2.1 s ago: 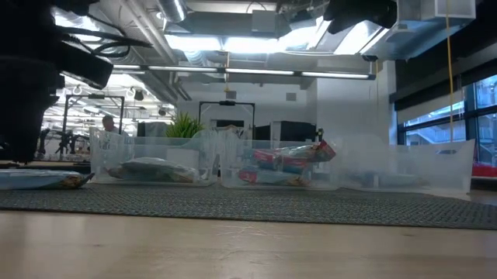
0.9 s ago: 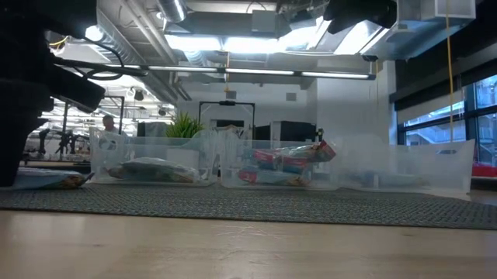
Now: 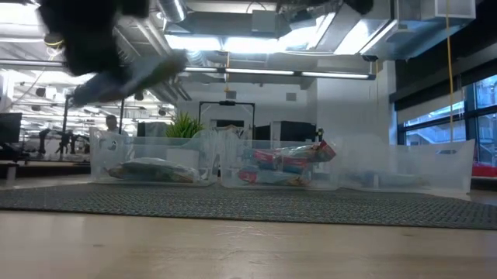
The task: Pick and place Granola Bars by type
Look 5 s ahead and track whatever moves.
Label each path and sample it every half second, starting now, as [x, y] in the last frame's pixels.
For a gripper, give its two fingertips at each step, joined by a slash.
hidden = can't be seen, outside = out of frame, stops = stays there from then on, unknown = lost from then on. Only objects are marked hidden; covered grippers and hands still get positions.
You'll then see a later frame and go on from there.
light blue granola bar: [127, 80] hidden hidden hidden hidden hidden hidden hidden hidden hidden [366, 144]
robot's left gripper: [117, 95]/[118, 90] outside outside outside outside outside outside outside [132, 67]/[131, 50] [118, 112]/[120, 103] [94, 163]/[98, 163]
robot's right gripper: outside/[309, 7] outside outside outside outside outside outside outside [336, 78]/[338, 79] [347, 117]/[351, 116] [349, 140]/[354, 138]

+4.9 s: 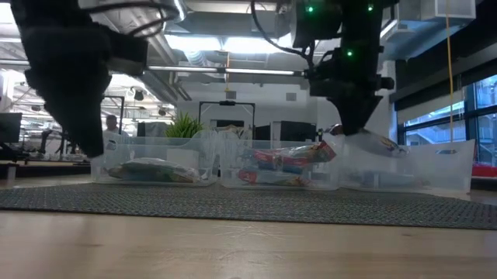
light blue granola bar: [366, 142] [363, 148] [353, 151] [346, 155] [342, 162] stops
clear plastic bin: [154, 159] [148, 159] [137, 159] [133, 159] stops
clear plastic bin: [280, 164] [275, 164] [265, 164] [261, 164] stops
clear plastic bin: [404, 167] [400, 167] [392, 167] stops
gray woven mat: [248, 204] [246, 204] [240, 204] stops
robot's left gripper: [97, 155]/[100, 153] [79, 194]/[83, 199] [89, 197]/[92, 200] [86, 190]/[87, 192] [108, 103]/[105, 81] outside outside [132, 22]/outside [136, 46]/[124, 25] [138, 51]/[126, 31] [141, 57]/[131, 38]
robot's right gripper: [349, 138]/[353, 136] [349, 142]/[354, 141] [332, 143]/[337, 142] [335, 142]/[345, 140] [338, 60]/[345, 64] outside/[375, 6] outside outside/[420, 18] [444, 11]/[417, 39] [430, 6]/[410, 29] [405, 28]/[392, 46]

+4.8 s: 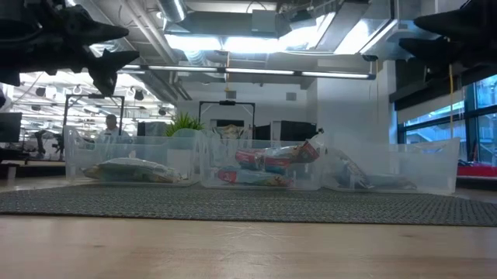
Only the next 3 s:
robot's left gripper: [140, 54]/[129, 35] [141, 71]/[133, 53] [145, 72]/[140, 57] [145, 79]/[143, 66] stops
robot's right gripper: [413, 23]/[398, 42] [398, 45]/[386, 61] [394, 63]/[384, 76] stops

